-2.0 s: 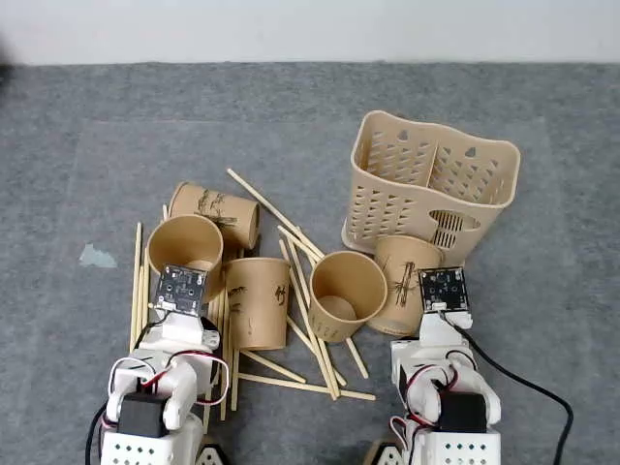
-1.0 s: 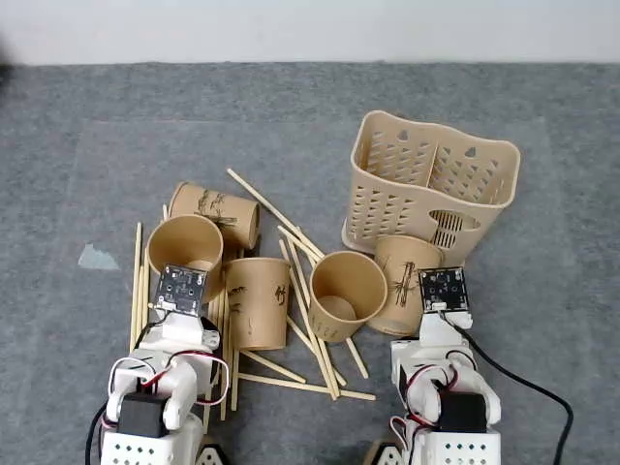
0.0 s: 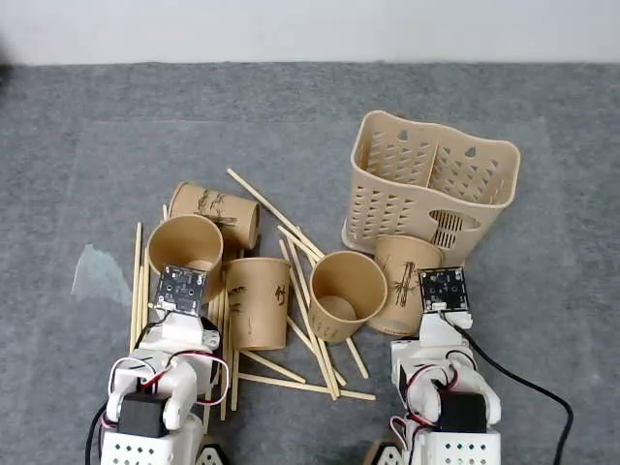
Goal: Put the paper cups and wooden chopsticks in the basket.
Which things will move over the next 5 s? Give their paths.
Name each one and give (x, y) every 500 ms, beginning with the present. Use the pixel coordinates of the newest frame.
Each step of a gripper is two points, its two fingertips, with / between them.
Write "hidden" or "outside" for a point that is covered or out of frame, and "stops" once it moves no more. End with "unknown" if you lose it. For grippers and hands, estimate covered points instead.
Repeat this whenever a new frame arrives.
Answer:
brown paper cup: (346, 295) (346, 295) (337, 293) (339, 292) (341, 292) (341, 292) (337, 292) (324, 282) (366, 222) (448, 161) (472, 151)
brown paper cup: (405, 286) (405, 286) (407, 263) (414, 293) (435, 311) (471, 323) (516, 355) (572, 410) (556, 404) (518, 378) (525, 381)
right gripper: (418, 318)/(428, 318) (418, 318)/(428, 318) (416, 308)/(427, 308) (416, 285)/(427, 285) (394, 281)/(409, 278) (370, 279)/(397, 274) (354, 290)/(381, 286) (349, 285)/(359, 283) (395, 232)/(404, 230) (477, 176)/(485, 172) (500, 163)/(509, 162)

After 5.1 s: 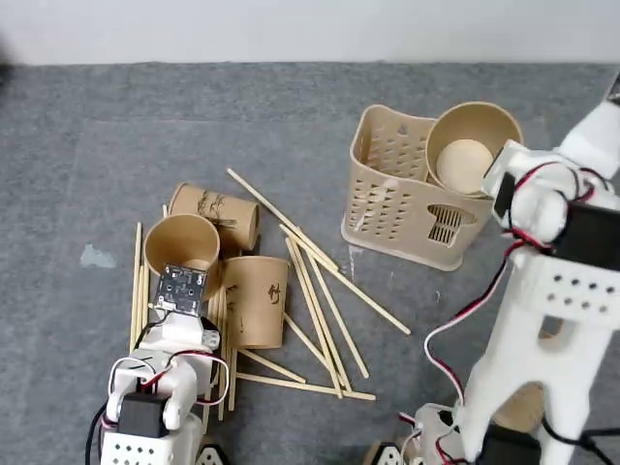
brown paper cup: (474, 151) (467, 175) stops
brown paper cup: (529, 383) (556, 409) (549, 406) (543, 401) (550, 392) (559, 382) (562, 374) (566, 367) (574, 357) (566, 287) (545, 223)
right gripper: (502, 163)/(511, 163) (487, 170)/(506, 174) (520, 249)/(542, 255) (549, 316)/(574, 325) (564, 332)/(588, 351) (574, 336)/(595, 362) (578, 337)/(595, 356) (584, 335)/(595, 346) (593, 309)/(603, 316) (591, 255)/(600, 261) (565, 196)/(574, 202)

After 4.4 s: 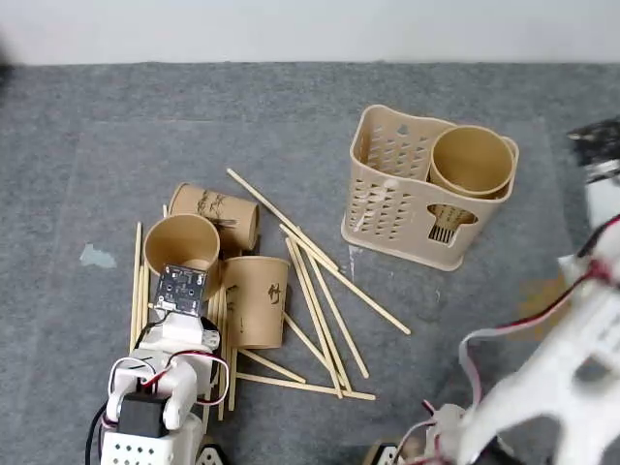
brown paper cup: (570, 300) (549, 236) (529, 172) (507, 127) (480, 158) (470, 171) stops
left gripper: (182, 315)/(192, 316) (182, 315)/(192, 316) (182, 315)/(192, 316) (182, 315)/(192, 316) (182, 315)/(192, 316) (182, 315)/(192, 316) (177, 313)/(187, 314) (146, 306)/(156, 307) (93, 313)/(103, 310) (82, 314)/(92, 311) (82, 314)/(92, 311)
right gripper: (596, 266)/(605, 272) (570, 208)/(580, 214) (545, 149)/(554, 155) (521, 107)/(535, 111) (504, 126)/(544, 125) (475, 184)/(513, 172) (442, 241)/(470, 230) (405, 253)/(431, 240) (310, 249)/(333, 233) (236, 235)/(256, 218) (202, 235)/(222, 218)

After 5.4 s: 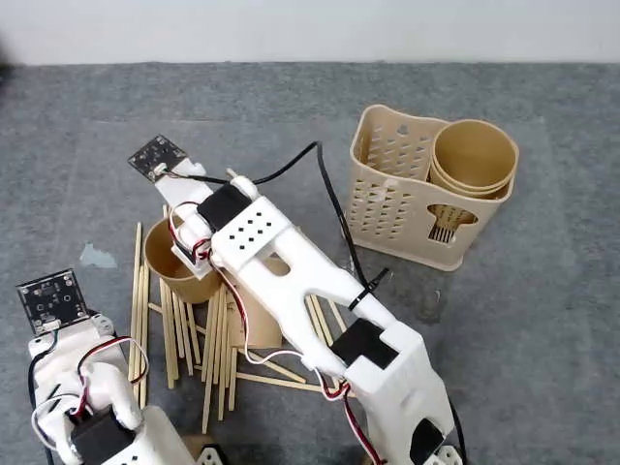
brown paper cup: (183, 258) (182, 244) (315, 200) (448, 156) (480, 157) (478, 161) (475, 164) stops
left gripper: (82, 314)/(92, 311) (82, 314)/(92, 311) (84, 313)/(93, 310) (85, 312)/(95, 309) (85, 312)/(95, 309) (87, 311)/(96, 308) (89, 309)/(98, 306) (93, 303)/(103, 301) (105, 282)/(114, 281) (113, 281)/(123, 281) (116, 285)/(126, 285)
right gripper: (201, 247)/(218, 232) (206, 222)/(214, 216) (342, 183)/(351, 177) (478, 143)/(488, 139) (509, 151)/(520, 149) (494, 156)/(510, 152) (472, 157)/(496, 150) (439, 174)/(468, 163) (389, 227)/(415, 213) (329, 246)/(352, 230) (283, 252)/(302, 234)

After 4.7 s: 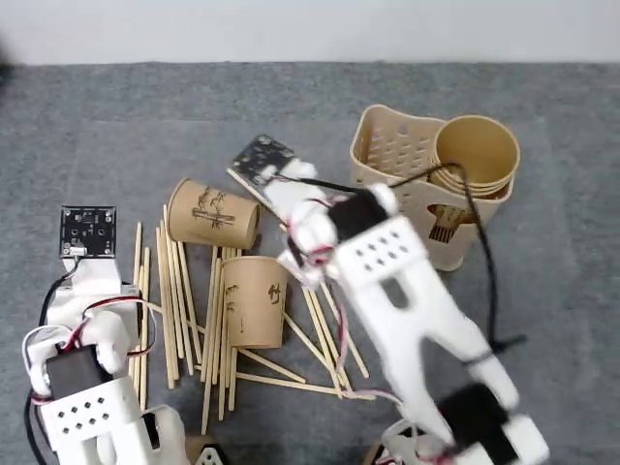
brown paper cup: (255, 301) (253, 300) (252, 299) (252, 298) (255, 295) (258, 292) (258, 294) (253, 294) (250, 294) (243, 312) (254, 257)
brown paper cup: (212, 214) (217, 206) (222, 197) (226, 191) (224, 192) stops
wooden chopstick: (285, 383) (285, 383) (285, 383) (285, 383) (284, 383) (284, 383) (284, 383) (283, 383) (281, 383) (278, 408) (278, 415)
wooden chopstick: (227, 343) (227, 343) (227, 343) (227, 343) (227, 343) (227, 343) (227, 343) (227, 343) (227, 343) (220, 355) (220, 355)
bunch of wooden chopsticks: (220, 331) (219, 331) (219, 330) (218, 329) (218, 329) (218, 329) (218, 329) (217, 329) (215, 329) (200, 324) (200, 324)
right gripper: (295, 249)/(317, 232) (274, 254)/(292, 235) (253, 260)/(268, 238) (236, 264)/(248, 241) (236, 264)/(249, 242) (237, 264)/(250, 242) (241, 265)/(253, 244) (239, 267)/(252, 246) (237, 273)/(249, 251) (244, 276)/(251, 269) (265, 227)/(272, 221)

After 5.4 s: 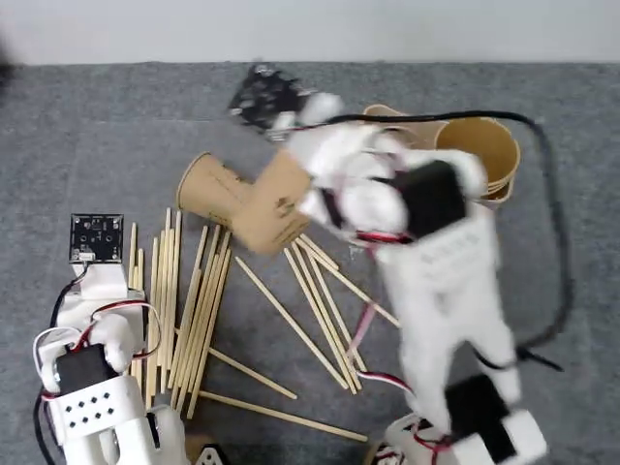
brown paper cup: (281, 197) (436, 155) (511, 89) hidden hidden hidden (474, 162) stops
brown paper cup: (221, 194) (221, 194) (221, 194) (221, 194) (221, 194) (221, 194) (221, 194) (221, 194) (221, 194) (171, 206) (186, 181)
left gripper: (120, 291)/(130, 291) (120, 291)/(130, 291) (120, 291)/(130, 291) (120, 291)/(130, 291) (120, 291)/(130, 291) (119, 289)/(129, 289) (123, 266)/(133, 267) (135, 213)/(146, 217) (151, 190)/(178, 201) (153, 171)/(167, 176) (147, 152)/(158, 157)
right gripper: (302, 170)/(310, 164) (470, 126)/(479, 122) (546, 70)/(555, 68) (517, 89)/(535, 74) (487, 109)/(516, 80) (461, 137)/(494, 106) (425, 186)/(455, 167) (370, 246)/(393, 234) (373, 256)/(394, 245) stops

